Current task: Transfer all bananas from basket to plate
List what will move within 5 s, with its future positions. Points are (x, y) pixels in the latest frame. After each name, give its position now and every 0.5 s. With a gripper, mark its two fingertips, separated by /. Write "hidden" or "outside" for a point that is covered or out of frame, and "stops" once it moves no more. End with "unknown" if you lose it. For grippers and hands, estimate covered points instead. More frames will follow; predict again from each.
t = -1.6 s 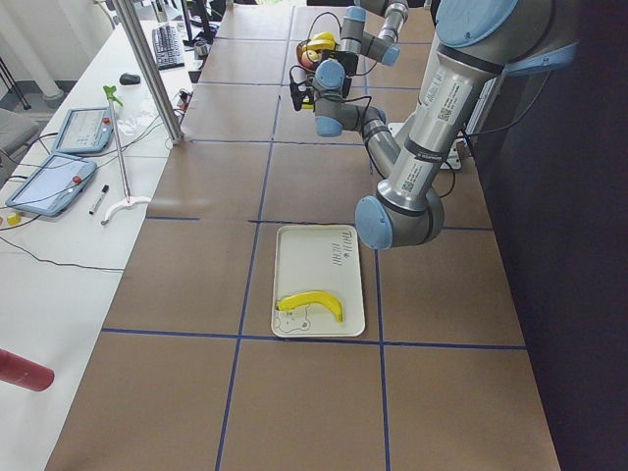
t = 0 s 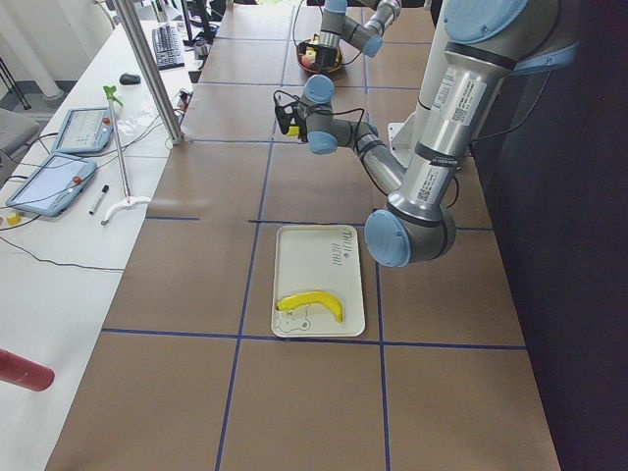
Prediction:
yellow banana: (308, 132) (313, 173) (318, 213) (322, 249) (320, 261) (319, 273) (316, 280) (313, 284) stops
robot's left gripper: (300, 137)/(297, 128) (293, 177)/(290, 168) (297, 224)/(293, 215) (309, 258)/(304, 249) (309, 275)/(304, 266) (305, 284)/(301, 274) (301, 289)/(296, 280) (297, 292)/(293, 282) (296, 295)/(289, 281) (295, 295)/(286, 273) (291, 291)/(288, 264)
robot's right gripper: (318, 100)/(318, 99) (305, 95)/(306, 89) (295, 79)/(295, 71) (288, 64)/(286, 54) (286, 59)/(284, 50) (286, 59)/(284, 49) (286, 58)/(284, 48) (286, 57)/(284, 48) (286, 57)/(283, 47) (285, 55)/(283, 45) (282, 39)/(278, 29)

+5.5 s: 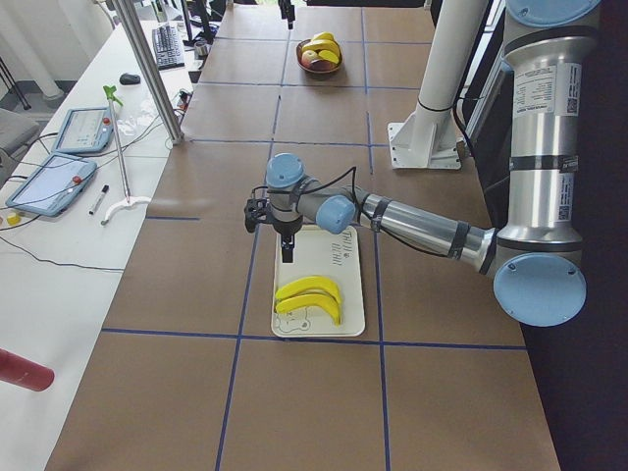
robot's right gripper: (291, 30)/(285, 21) (300, 34)/(297, 24) (309, 40)/(308, 30) (316, 45)/(315, 34) (320, 48)/(319, 38) (322, 49)/(320, 40) (323, 50)/(321, 42) (323, 50)/(322, 43) (323, 49)/(322, 44) (325, 42)/(324, 37) (320, 41)/(319, 36)

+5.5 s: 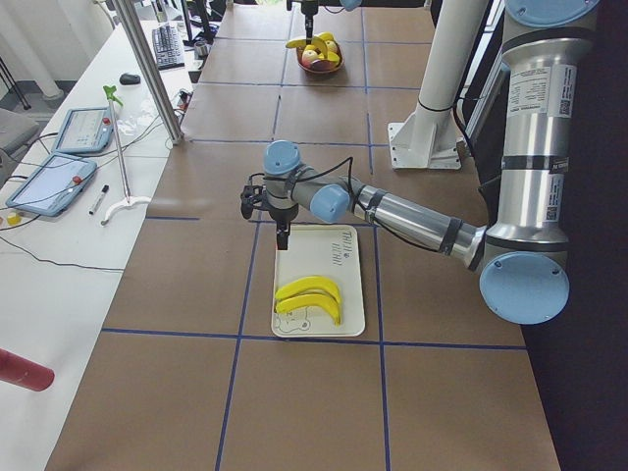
darker yellow banana: (308, 44) (305, 46) (301, 51) (298, 62) (295, 73) (294, 82) (293, 92) (293, 99) (295, 104) (296, 107) (298, 108)
robot's left gripper: (284, 249)/(286, 222) (282, 244)/(284, 218) (279, 234)/(282, 208) (275, 220)/(279, 195) (273, 203)/(280, 177) (278, 194)/(283, 168) (288, 176)/(293, 150) (295, 152)/(300, 126) (301, 131)/(310, 106) (304, 125)/(318, 102) (308, 117)/(324, 98)
robot's right gripper: (309, 45)/(309, 41) (304, 46)/(305, 42) (301, 53)/(302, 50) (296, 65)/(298, 64) (294, 71)/(296, 70) (292, 78)/(294, 78) (293, 91)/(295, 92) (297, 99)/(299, 100) (297, 104)/(299, 104) stops

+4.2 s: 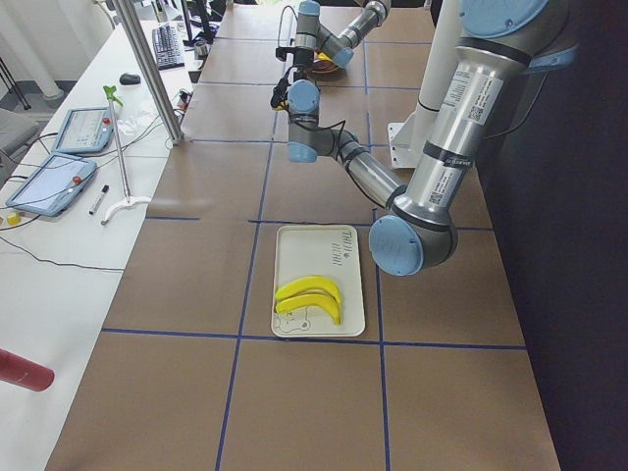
darker yellow banana: (295, 106) (297, 107) (299, 108) (300, 108) (301, 109) (301, 109) (301, 109) (301, 109) (299, 113) (297, 118) (291, 133)
robot's left gripper: (302, 127)/(313, 102) (306, 121)/(321, 100) (309, 116)/(325, 96) (313, 117)/(330, 98) (316, 120)/(332, 101) (317, 119)/(330, 104) (319, 117)/(329, 105) (320, 116)/(328, 107) (319, 116)/(326, 107) (316, 120)/(322, 111) (309, 138)/(313, 128)

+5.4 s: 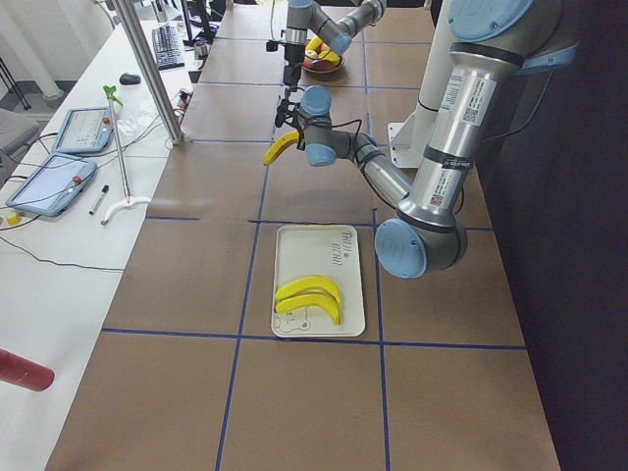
darker yellow banana: (286, 144) (289, 171) (291, 197) (293, 224) (294, 238) (295, 250) (296, 261) (300, 261) (305, 261) stops
robot's left gripper: (302, 144)/(305, 134) (303, 154)/(305, 145) (309, 198)/(313, 189) (313, 225)/(318, 215) (313, 250)/(317, 240) (312, 261)/(317, 251) (314, 262)/(318, 252) (317, 262)/(322, 251) (321, 261)/(326, 251) (321, 264)/(327, 250) (319, 260)/(327, 239)
robot's right gripper: (288, 97)/(294, 94) (288, 92)/(293, 84) (293, 76)/(294, 65) stops

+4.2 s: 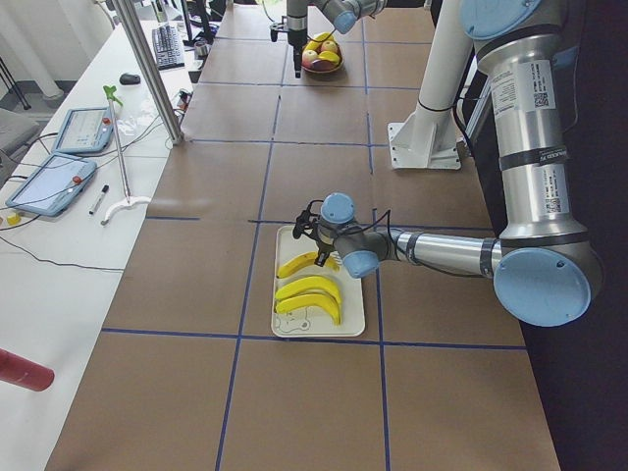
robot's left gripper: (321, 262)/(326, 251) (321, 265)/(329, 247) (310, 252)/(317, 229) (299, 223)/(305, 198) (297, 216)/(303, 191) stops
robot's right gripper: (298, 78)/(299, 67) (298, 78)/(298, 67) (293, 69)/(293, 58) (293, 50)/(290, 40) (305, 36)/(298, 25) (315, 34)/(305, 26) (314, 44)/(304, 36) (313, 52)/(303, 45) stops

